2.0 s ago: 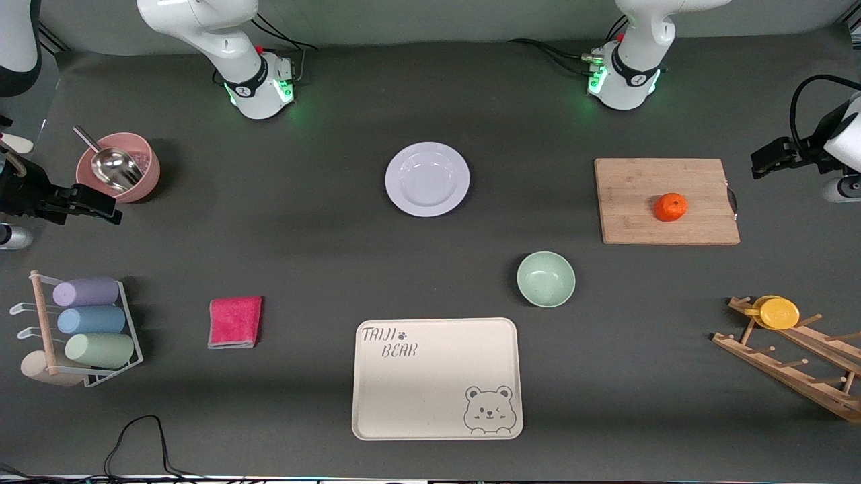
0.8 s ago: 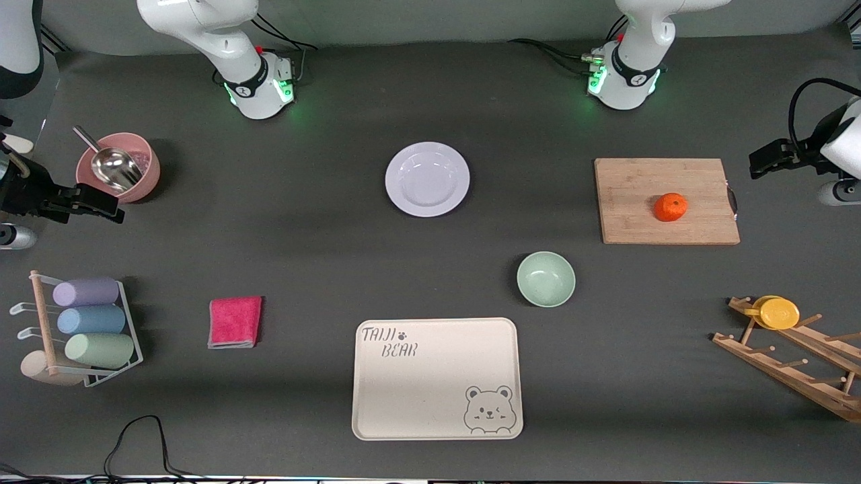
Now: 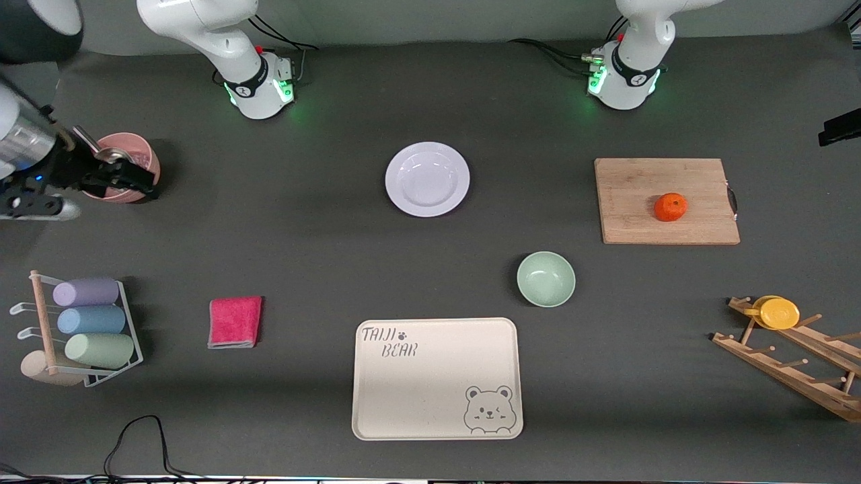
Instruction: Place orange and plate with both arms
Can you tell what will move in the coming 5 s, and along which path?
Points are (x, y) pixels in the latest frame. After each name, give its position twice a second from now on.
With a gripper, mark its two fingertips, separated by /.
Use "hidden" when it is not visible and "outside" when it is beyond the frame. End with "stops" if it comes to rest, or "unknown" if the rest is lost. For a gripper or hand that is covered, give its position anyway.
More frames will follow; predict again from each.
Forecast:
orange: (670, 207) (670, 207) (670, 207) (670, 207) (670, 207) (670, 207) (670, 207) (700, 201) (669, 184) (619, 170) (531, 174)
robot's left gripper: (823, 140)/outside (771, 150)/(825, 146) (699, 167)/(741, 165) (668, 188)/(705, 187) (653, 197)/(688, 196) (656, 199)/(679, 199) (657, 200)/(679, 199) (682, 193)/(707, 192) (721, 156)/(755, 154) (583, 167)/(613, 160) (465, 169)/(489, 159)
robot's right gripper: (108, 193)/(157, 194) (179, 153)/(224, 153) (209, 151)/(253, 150) (228, 162)/(264, 156) (277, 176)/(299, 165) (302, 189)/(315, 175) (318, 202)/(327, 187) (332, 201)/(338, 185) (340, 193)/(341, 177) stops

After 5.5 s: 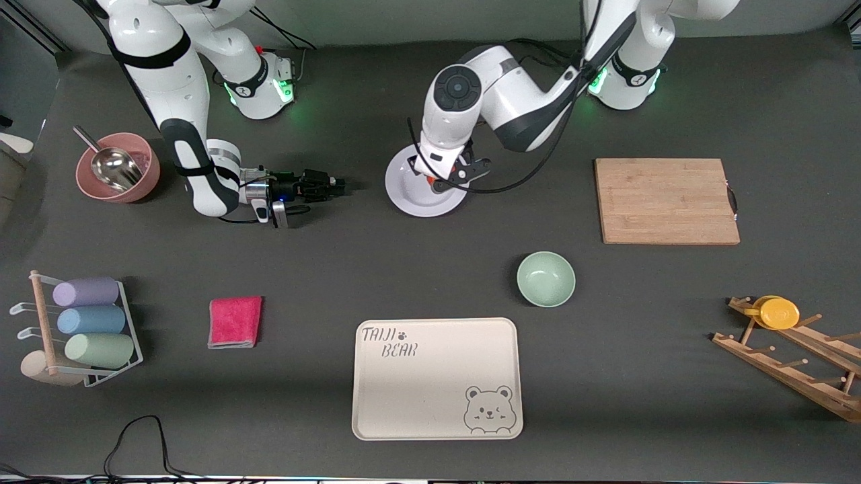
orange: (439, 179) (437, 182) (435, 185) (433, 188) (430, 185) (429, 184) (429, 184) (429, 184) (430, 185) (427, 189) (419, 204)
pale lavender plate: (428, 179) (428, 179) (428, 179) (428, 179) (428, 179) (428, 179) (428, 179) (428, 179) (428, 180) (426, 184) (418, 198)
robot's left gripper: (425, 171)/(447, 161) (418, 184)/(437, 174) (413, 180)/(433, 171) (412, 179)/(437, 168) (412, 183)/(442, 169) (460, 214)/(494, 196) (553, 238)/(595, 223) (648, 239)/(696, 227) (727, 216)/(782, 207) (759, 183)/(820, 173) (756, 169)/(815, 162)
robot's right gripper: (344, 190)/(345, 183) (344, 190)/(345, 183) (344, 191)/(345, 183) (357, 192)/(357, 185) (360, 193)/(361, 187) (368, 194)/(369, 188) (381, 193)/(383, 187) (392, 190)/(394, 183) (398, 187)/(399, 184) (396, 193)/(397, 193) (379, 198)/(379, 197)

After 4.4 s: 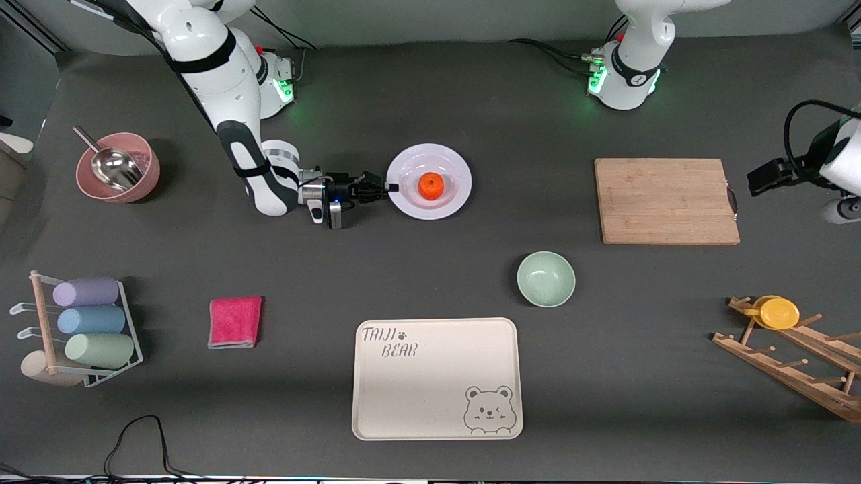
orange: (430, 186) (419, 199) (421, 221) (430, 320) (434, 369) (435, 382) (435, 376) stops
pale lavender plate: (429, 182) (417, 194) (420, 216) (430, 314) (434, 363) (435, 376) (435, 371) stops
robot's left gripper: (755, 191)/(814, 181) (761, 167)/(822, 159) (746, 174)/(804, 167) (738, 181)/(794, 175) (737, 182)/(792, 177) (737, 183)/(791, 177) (737, 183)/(792, 178) (737, 182)/(791, 178) (738, 183)/(792, 178) (745, 189)/(798, 183) (742, 180)/(794, 174)
robot's right gripper: (398, 189)/(399, 188) (381, 200)/(381, 199) (380, 223)/(380, 222) (386, 320)/(387, 319) (392, 380)/(392, 380) (395, 375)/(395, 375) (397, 369)/(397, 369) (397, 369)/(398, 369) (395, 368)/(399, 367) (381, 368)/(392, 366) (317, 366)/(335, 367)

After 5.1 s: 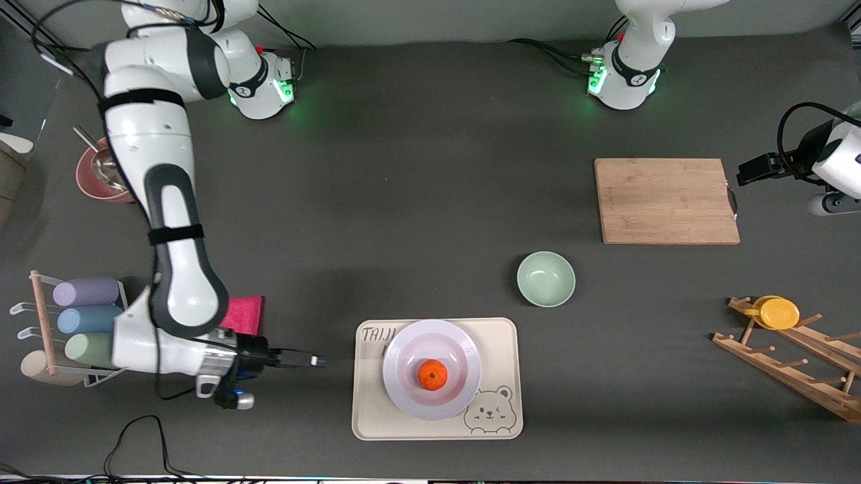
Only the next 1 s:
robot's right gripper: (305, 361)/(325, 362) (181, 308)/(217, 304) (75, 234)/(123, 232)

